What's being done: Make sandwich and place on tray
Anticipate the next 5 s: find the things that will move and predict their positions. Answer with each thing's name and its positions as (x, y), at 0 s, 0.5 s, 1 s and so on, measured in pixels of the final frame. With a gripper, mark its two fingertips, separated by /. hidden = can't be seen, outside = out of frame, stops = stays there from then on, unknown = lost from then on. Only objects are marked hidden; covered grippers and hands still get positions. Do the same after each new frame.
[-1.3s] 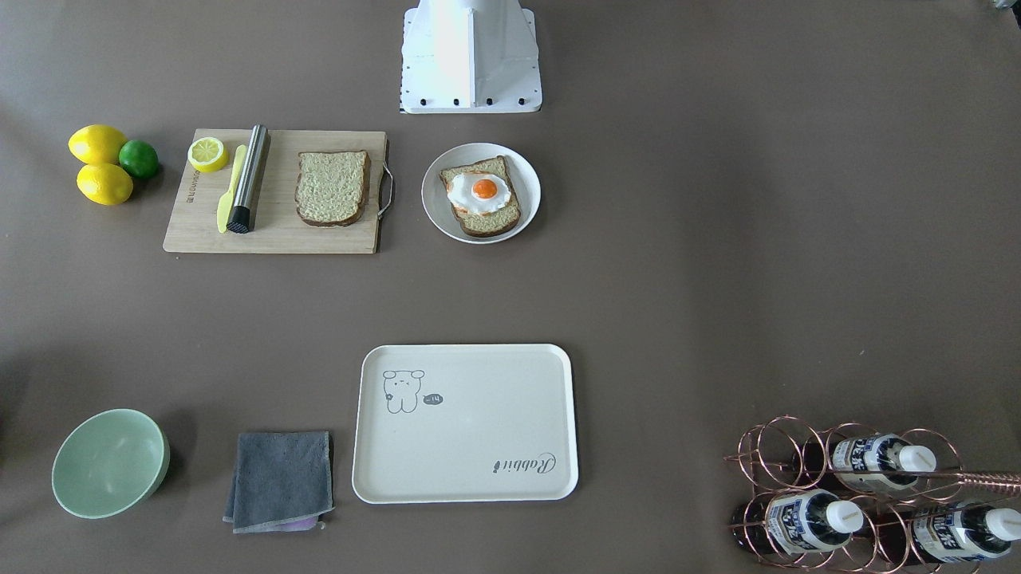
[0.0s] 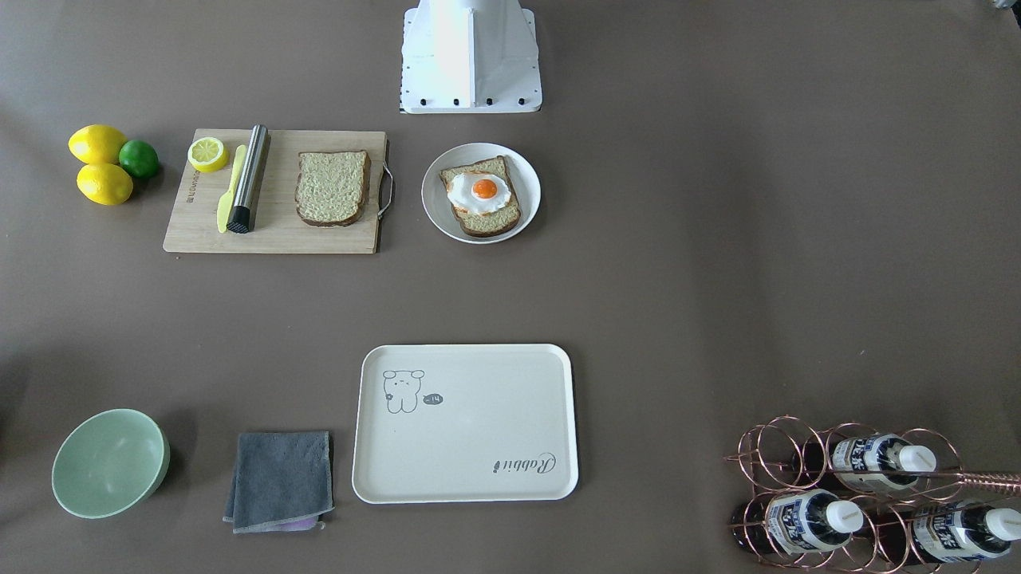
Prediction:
robot's right gripper: outside outside outside outside outside outside outside outside outside (120, 268)/(50, 280) (246, 247)/(186, 255)

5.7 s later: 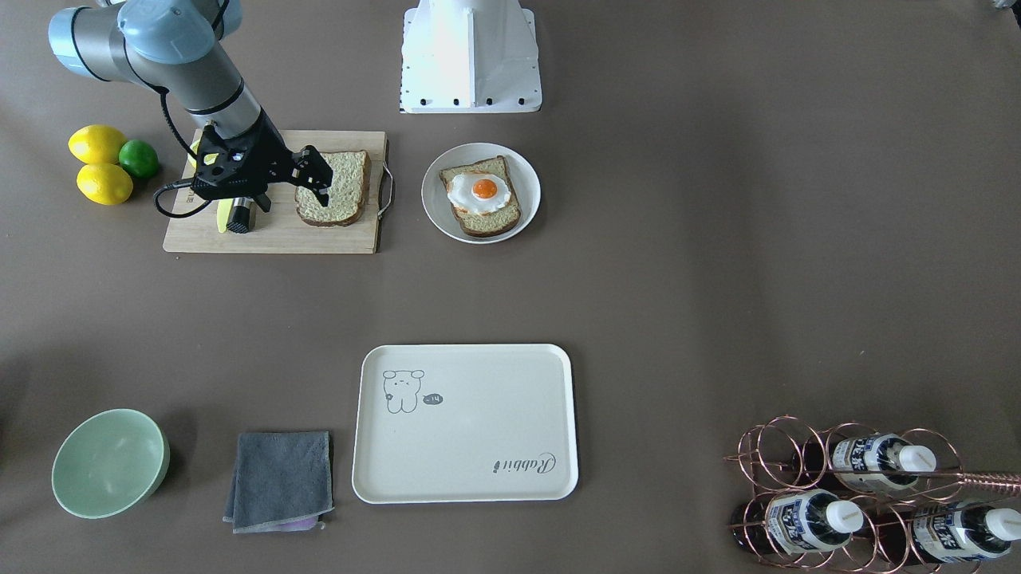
plain bread slice: (332, 188) (332, 188) (332, 188) (332, 188) (332, 188) (332, 188) (332, 188) (338, 189) (359, 183) (388, 171) (410, 166)
robot's right gripper: (321, 205)/(267, 210) (330, 184)/(279, 189) (323, 174)/(273, 181) (329, 175)/(287, 181) (331, 177)/(292, 183) (328, 178)/(289, 184) (323, 183)/(301, 185) (315, 183)/(312, 183) (330, 173)/(328, 173) (363, 159)/(361, 159) (386, 158)/(385, 159)

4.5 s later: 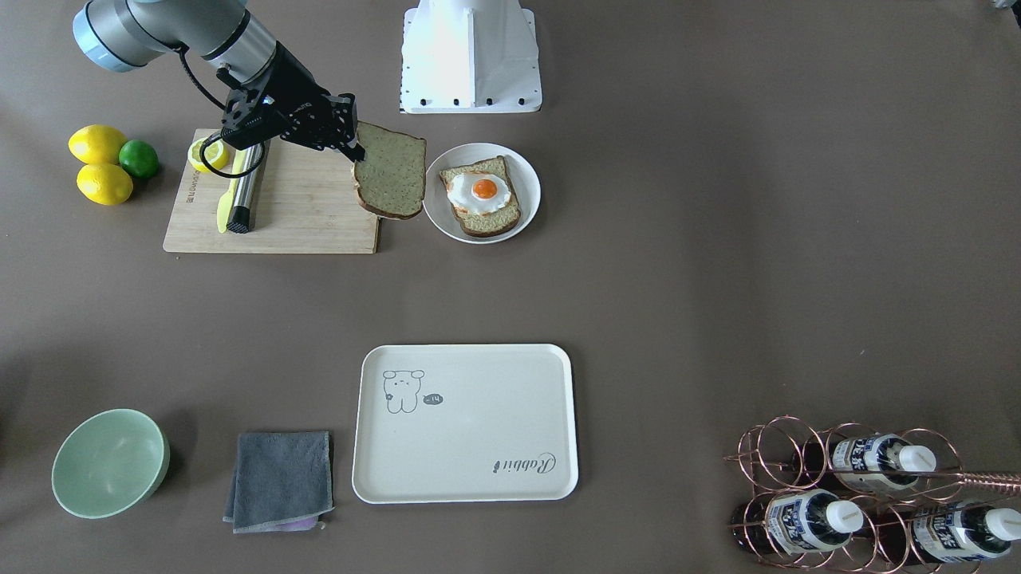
plain bread slice: (389, 171) (411, 166) (434, 161) (453, 161) (466, 172) (479, 183) stops
robot's right gripper: (364, 159)/(363, 159) (388, 158)/(386, 158) (421, 147)/(419, 148) (451, 148)/(450, 149) (457, 164)/(455, 165) (452, 174)/(451, 174) (449, 177)/(448, 178) (454, 172)/(453, 173) (455, 170)/(453, 172) (460, 167)/(437, 181) (459, 156)/(425, 177)

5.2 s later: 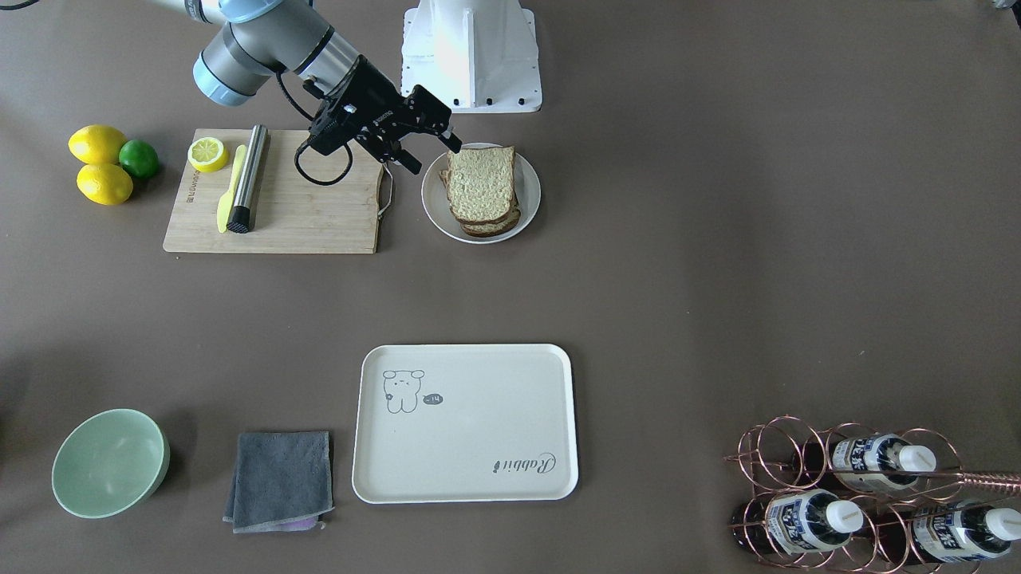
robot's left gripper: outside outside (960, 268)/(894, 256) (716, 284)/(658, 265) (586, 284)/(530, 260) (562, 275)/(506, 246) (577, 273)/(524, 240) (608, 268)/(559, 234) (590, 250)/(545, 224) (592, 237)/(548, 217) (575, 227)/(531, 207)
robot's right gripper: (457, 152)/(420, 172) (405, 185)/(359, 197) (340, 215)/(288, 224) (315, 220)/(262, 229) (301, 225)/(247, 234) (287, 228)/(233, 236) (278, 226)/(225, 233) (260, 229)/(207, 235) (225, 233)/(170, 239) (201, 238)/(145, 242) (139, 244)/(81, 250)

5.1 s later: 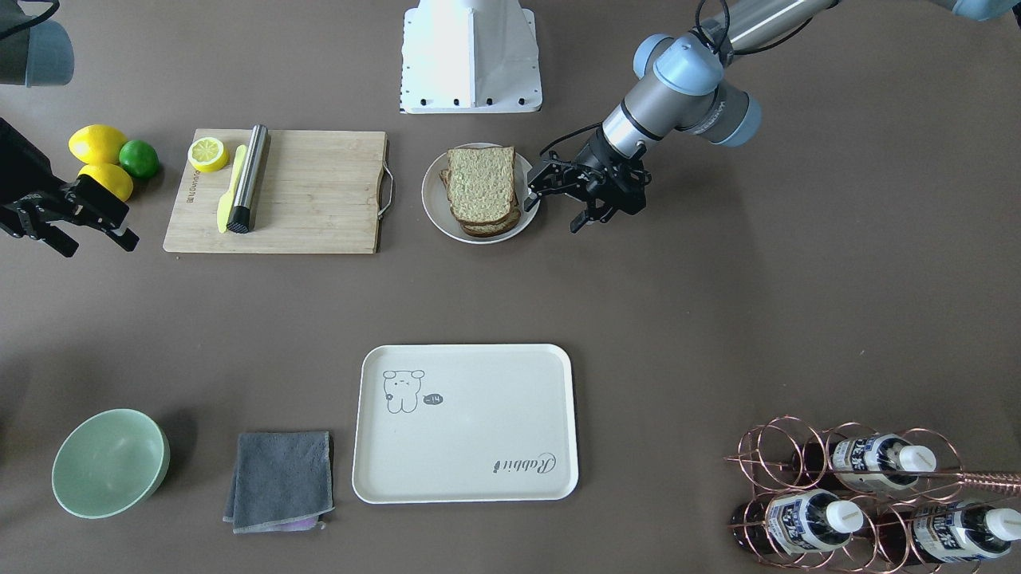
plain bread slice: (482, 185) (482, 185) (482, 185) (481, 174) (481, 161) (480, 147) (475, 155) (470, 164) (462, 177) (449, 199) (441, 225)
round white plate: (480, 193) (480, 193) (480, 193) (479, 188) (477, 183) (475, 177) (473, 188) (470, 200) (466, 216) (461, 240) (457, 267)
bread slice with egg topping: (480, 196) (480, 196) (480, 196) (478, 191) (476, 185) (474, 179) (472, 190) (469, 203) (465, 219) (459, 243) (454, 270)
fried egg: hidden hidden hidden hidden hidden (475, 166) (471, 177) (467, 188) (462, 203) (454, 227) (448, 244)
robot's left gripper: (571, 224)/(528, 205) (557, 211)/(521, 193) (547, 203)/(533, 196) (542, 196)/(527, 189) (535, 187)/(521, 180) (530, 183)/(528, 182) (531, 183)/(530, 182) (532, 197)/(531, 197) (522, 207)/(521, 207) (515, 217)/(514, 218) (499, 261)/(498, 261)
robot's right gripper: (135, 246)/(77, 251) (122, 252)/(64, 257) stops

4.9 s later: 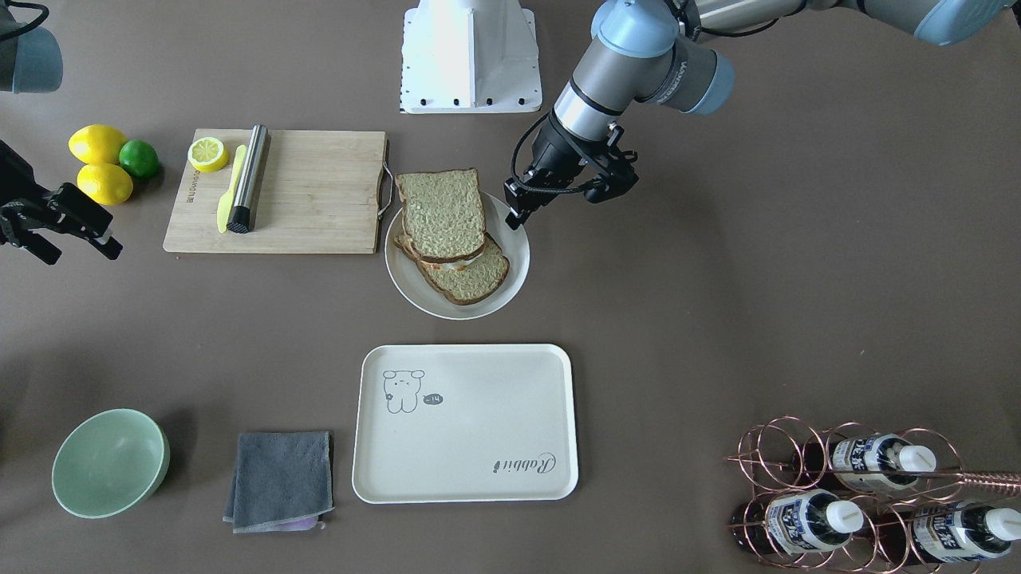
plain bread slice: (440, 215) (444, 282) (447, 348) (449, 391) stops
round white plate: (456, 257) (463, 321) (471, 386) (474, 427) stops
bread slice with egg topping: (453, 260) (459, 325) (465, 389) (468, 431) stops
robot's left gripper: (501, 253)/(499, 253) (510, 312)/(509, 313) (522, 355)/(521, 356) (527, 376)/(526, 377) (522, 372)/(521, 373) (521, 372)/(520, 373) (534, 364)/(510, 379) (538, 352)/(497, 377) (570, 325)/(525, 343) (654, 283)/(597, 286) (726, 275)/(665, 274)
robot's right gripper: (116, 255)/(59, 259) (116, 255)/(58, 260) (118, 254)/(61, 259) (120, 254)/(62, 260) (121, 256)/(64, 261) (121, 256)/(63, 261) (120, 256)/(63, 261) (119, 256)/(62, 260) (118, 255)/(61, 260) (92, 262)/(32, 267) outside

